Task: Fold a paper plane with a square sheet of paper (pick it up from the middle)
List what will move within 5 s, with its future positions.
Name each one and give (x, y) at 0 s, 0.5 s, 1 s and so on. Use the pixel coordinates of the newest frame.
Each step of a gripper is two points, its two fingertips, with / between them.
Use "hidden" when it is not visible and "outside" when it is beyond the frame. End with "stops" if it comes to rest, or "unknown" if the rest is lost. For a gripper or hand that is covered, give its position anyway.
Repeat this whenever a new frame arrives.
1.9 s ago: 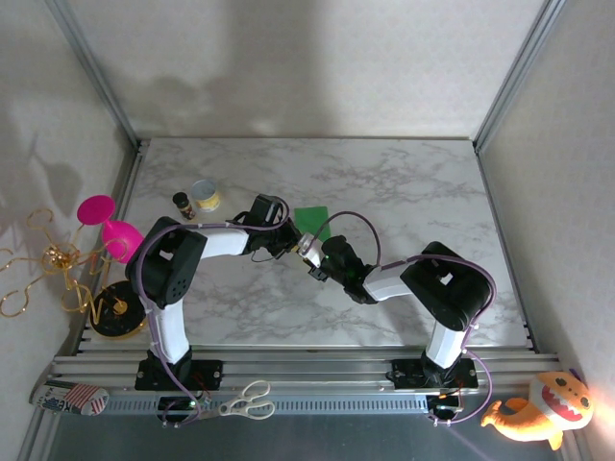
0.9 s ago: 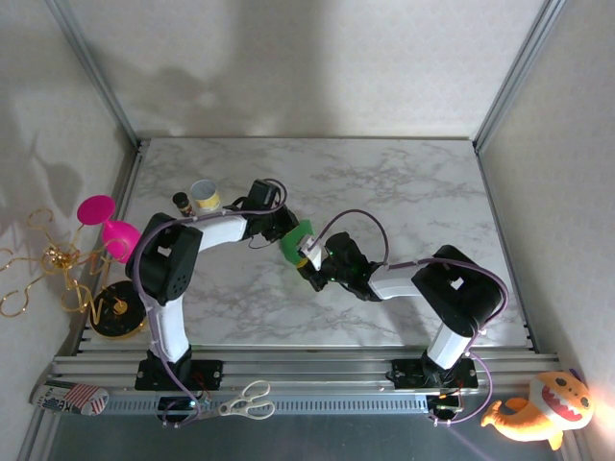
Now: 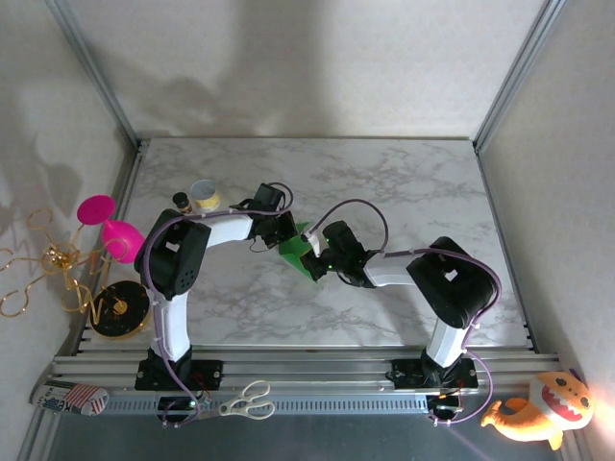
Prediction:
robot's left gripper: (294, 235)/(294, 235) (295, 235)/(295, 235) (295, 235)/(295, 235) (295, 235)/(295, 235) (295, 235)/(295, 235) (295, 234)/(296, 234) (282, 236)/(286, 233) (296, 244)/(297, 243) (295, 252)/(296, 251) stops

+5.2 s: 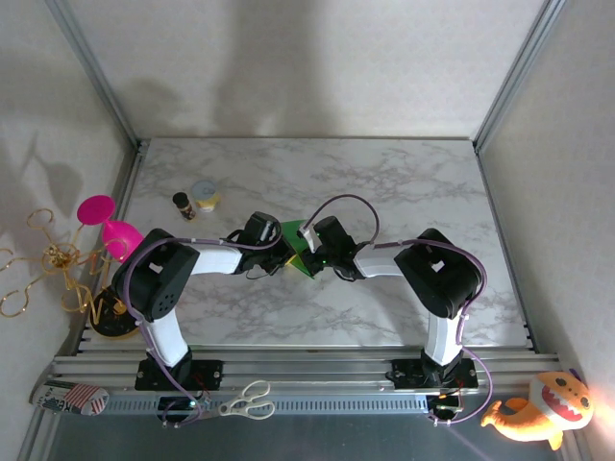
robot's right gripper: (303, 256)/(304, 255) (303, 245)/(312, 242) (298, 260)/(303, 259) (299, 269)/(303, 268) (300, 271)/(304, 270) (301, 272)/(305, 271) (308, 278)/(311, 278) (308, 271)/(309, 270) stops

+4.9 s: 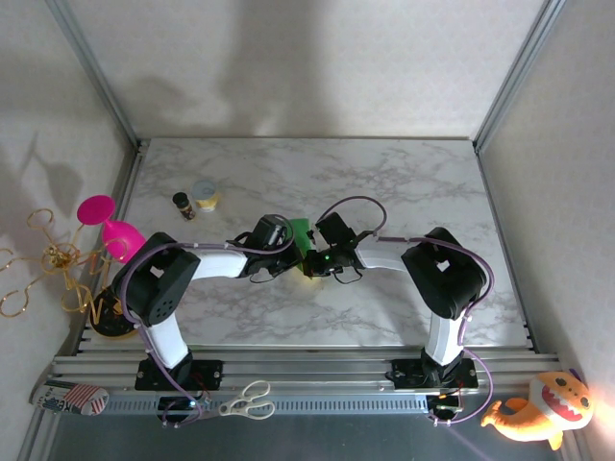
green folded paper: (295, 243) (292, 242) (291, 242) (300, 239) (308, 238) stops
robot's left gripper: (301, 259)/(301, 259) (288, 254)/(288, 254) (263, 241)/(263, 241) (293, 237)/(293, 237) (303, 245)/(303, 245) (301, 246)/(301, 246) (300, 246)/(300, 246) (300, 246)/(300, 246) (300, 225)/(305, 221) (285, 238)/(292, 230) (290, 242)/(298, 234)
robot's right gripper: (305, 272)/(306, 272) (306, 272)/(306, 272) (305, 271)/(306, 271) (311, 268)/(312, 268) (316, 267)/(317, 267) (306, 246)/(307, 246) (310, 259)/(310, 259) (320, 274)/(320, 274) (320, 242)/(325, 242) (310, 237)/(314, 238) (315, 245)/(319, 246)

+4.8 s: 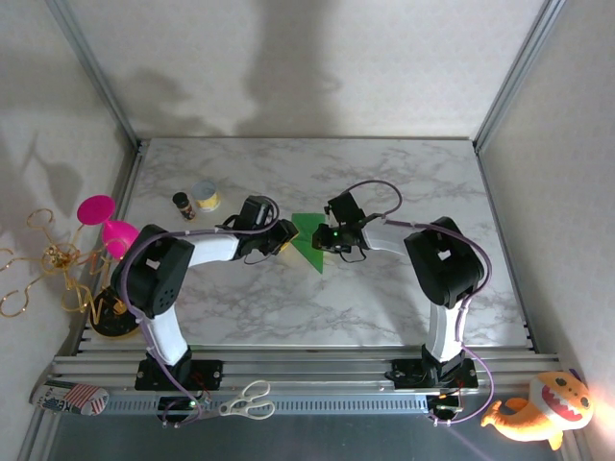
green folded paper: (307, 237) (307, 237) (307, 237) (307, 237) (307, 237) (305, 235) (296, 229) (291, 233) (290, 233) (283, 235) (279, 237)
robot's left gripper: (289, 241)/(296, 234) (291, 243)/(299, 235) (293, 244)/(298, 238) (296, 240)/(301, 236) (295, 240)/(297, 238) (295, 237)/(295, 237) (290, 225)/(290, 225) (285, 233)/(285, 233) (285, 234)/(286, 233) (274, 236)/(278, 229) (268, 245)/(271, 240)
robot's right gripper: (315, 245)/(319, 246) (315, 245)/(319, 246) (315, 245)/(319, 246) (315, 246)/(319, 246) (315, 245)/(319, 246) (311, 232)/(325, 231) (315, 237)/(332, 230) (298, 256)/(309, 245) (299, 257)/(306, 249) (301, 253)/(304, 251) (298, 253)/(300, 251)

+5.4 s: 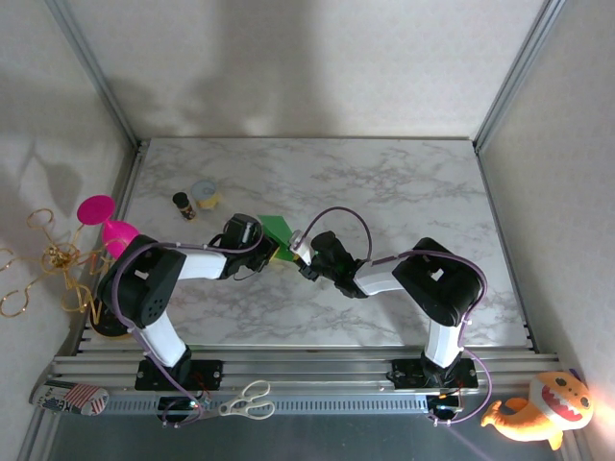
robot's left gripper: (276, 250)/(277, 248) (275, 251)/(276, 249) (275, 252)/(276, 250) (274, 248)/(277, 245) (273, 248)/(277, 241) (276, 248)/(282, 239) (277, 250)/(283, 242) (278, 251)/(285, 242) stops

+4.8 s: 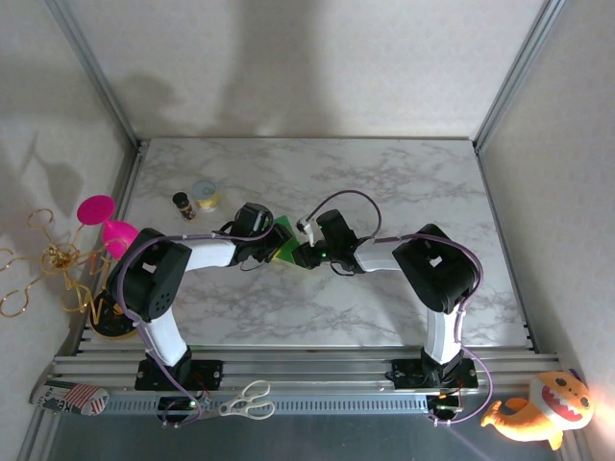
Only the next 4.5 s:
robot's left gripper: (279, 250)/(289, 239) (279, 250)/(289, 239) (278, 249)/(288, 239) (276, 244)/(283, 237) (286, 237)/(287, 236) (289, 238)/(290, 237) stops

